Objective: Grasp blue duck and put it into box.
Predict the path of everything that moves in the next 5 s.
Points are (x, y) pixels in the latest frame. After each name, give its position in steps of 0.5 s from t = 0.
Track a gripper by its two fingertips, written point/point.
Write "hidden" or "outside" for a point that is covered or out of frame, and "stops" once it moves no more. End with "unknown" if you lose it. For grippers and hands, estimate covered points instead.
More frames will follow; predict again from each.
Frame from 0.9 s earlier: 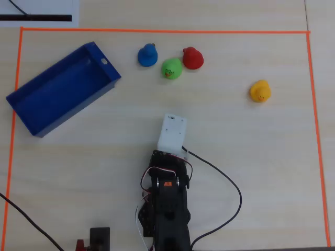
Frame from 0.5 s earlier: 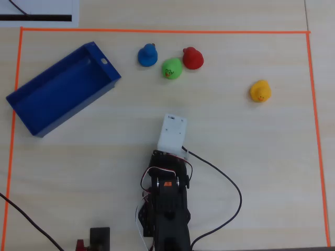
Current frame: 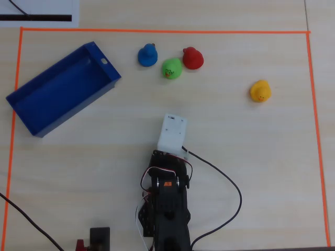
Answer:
blue rubber duck: (148, 55) (148, 55) (148, 55) (148, 55) (148, 55) (148, 55) (148, 55) hidden hidden hidden (139, 53)
gripper: (165, 155)/(163, 154) (165, 155)/(163, 154) (165, 155)/(163, 154) (165, 155)/(165, 155) (174, 128)/(169, 126) (240, 89)/(229, 80) (194, 65)/(194, 65) (170, 54)/(170, 54) (143, 52)/(128, 45) (160, 50)/(142, 43) (158, 54)/(142, 47)

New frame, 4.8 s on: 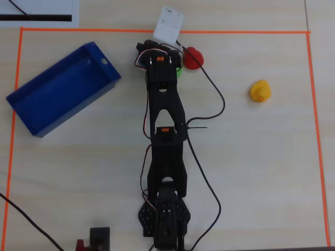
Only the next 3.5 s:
blue rubber duck: (148, 55) (121, 48) (107, 44) hidden (41, 110) (45, 113) stops
gripper: (159, 53)/(143, 45) (156, 51)/(153, 48) (56, 72)/(51, 70) (55, 85)/(31, 78) (101, 57)/(96, 55) (166, 112)/(166, 112) (168, 153)/(168, 153) unknown

